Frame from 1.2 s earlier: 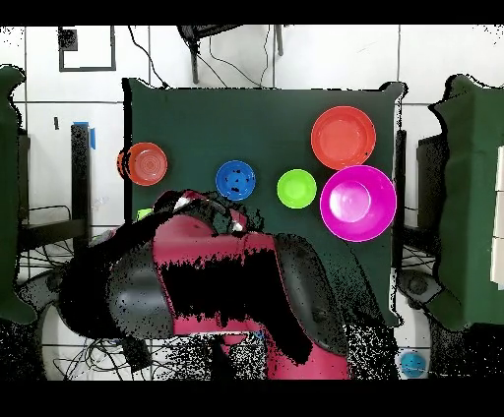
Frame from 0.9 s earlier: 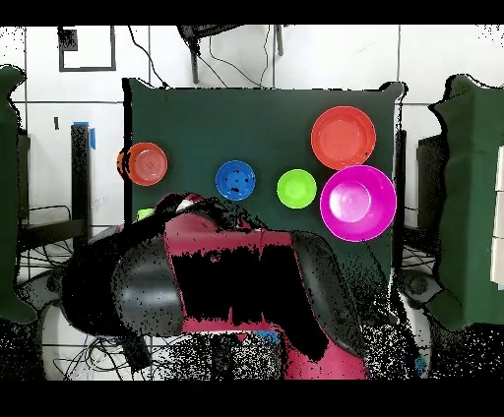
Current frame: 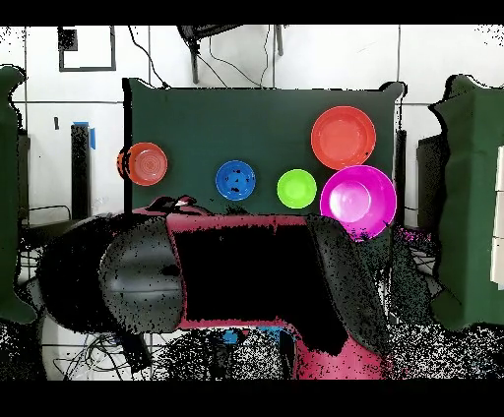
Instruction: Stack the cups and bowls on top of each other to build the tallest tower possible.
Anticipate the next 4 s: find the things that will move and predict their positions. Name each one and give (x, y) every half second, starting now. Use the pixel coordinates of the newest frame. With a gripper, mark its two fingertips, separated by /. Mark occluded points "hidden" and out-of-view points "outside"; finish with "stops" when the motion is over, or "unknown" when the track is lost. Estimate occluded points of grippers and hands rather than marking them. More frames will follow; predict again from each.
gripper: (213, 211)/(235, 224) (185, 207)/(207, 218) (172, 204)/(194, 212) (170, 192)/(191, 200) (166, 184)/(186, 190) (180, 184)/(199, 189) (188, 173)/(205, 178) (200, 134)/(216, 140) (205, 115)/(222, 122)

